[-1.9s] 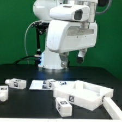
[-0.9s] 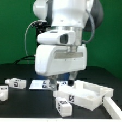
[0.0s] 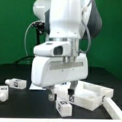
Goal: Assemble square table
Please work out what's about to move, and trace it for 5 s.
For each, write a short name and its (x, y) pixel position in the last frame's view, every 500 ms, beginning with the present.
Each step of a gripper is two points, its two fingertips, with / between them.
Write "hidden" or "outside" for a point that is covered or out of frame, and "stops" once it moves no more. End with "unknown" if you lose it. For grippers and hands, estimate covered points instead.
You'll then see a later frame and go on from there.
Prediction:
white table leg: (63, 107) (63, 107) (59, 106) (47, 99) (38, 94) (22, 93) (27, 94) stops
gripper: (54, 100)/(69, 96) (54, 109)/(69, 104) (57, 108)/(64, 105) (37, 95)/(45, 94) (36, 94)/(43, 94) (17, 92)/(25, 92) (22, 93)/(30, 93) (22, 93)/(31, 93) (28, 87)/(47, 86) (40, 87)/(58, 86) (63, 92)/(79, 89)

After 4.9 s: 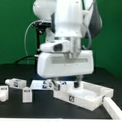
white square tabletop: (84, 94) (84, 94) (84, 94) (85, 94) (89, 89) (90, 74) (91, 82) (90, 90) (87, 99) (84, 106) (84, 107)
gripper: (60, 91)/(76, 88) (62, 93)/(78, 90) (63, 101)/(79, 98) (68, 100)/(73, 99) (72, 96)/(74, 96) (65, 78)/(67, 78) (65, 82)/(66, 82) (59, 97)/(61, 97) (58, 100)/(59, 100) (53, 109)/(55, 109) (53, 109)/(55, 109)

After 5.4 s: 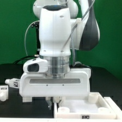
gripper: (54, 111)/(56, 111) (56, 112)/(58, 112) (47, 110)/(63, 110) (49, 86)/(70, 86) (51, 84)/(71, 83) (52, 84)/(70, 84) (52, 84)/(68, 83) (55, 85)/(70, 82) (52, 85)/(67, 82) (48, 88)/(62, 85) (50, 88)/(60, 85)

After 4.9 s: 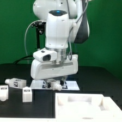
white table leg: (54, 85) (62, 85) (70, 85) (78, 84) (79, 85) (80, 87) (85, 88) (86, 88) stops
gripper: (49, 88)/(60, 85) (58, 87)/(64, 85) (74, 84)/(79, 83) (80, 86)/(82, 84) (81, 87)/(81, 85) (86, 89)/(81, 87) (90, 87)/(83, 86) (89, 88)/(82, 88) (88, 88)/(82, 88) (96, 84)/(80, 84) (101, 82)/(85, 81)

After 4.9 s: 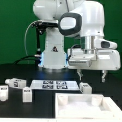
gripper: (101, 82)/(85, 81) (100, 82)/(86, 81) (95, 81)/(90, 79) (96, 79)/(96, 78) (90, 79)/(101, 78) (87, 80)/(104, 78) (87, 81)/(104, 79) (84, 85)/(101, 84) (83, 85)/(100, 84) stops

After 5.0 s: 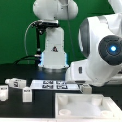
white table leg: (86, 88) (86, 88) (87, 88) (91, 85) (94, 81) (98, 78) (102, 81) (106, 84) (107, 89) (108, 94) (108, 97)
gripper: (83, 84)/(100, 84) (80, 87)/(97, 87) (82, 88)/(96, 88) (88, 82)/(95, 82) (91, 75)/(99, 75) (98, 75)/(107, 73) (98, 78)/(107, 77) (101, 76)/(111, 75) (101, 83)/(111, 82) (102, 88)/(112, 87) (103, 89)/(113, 88)

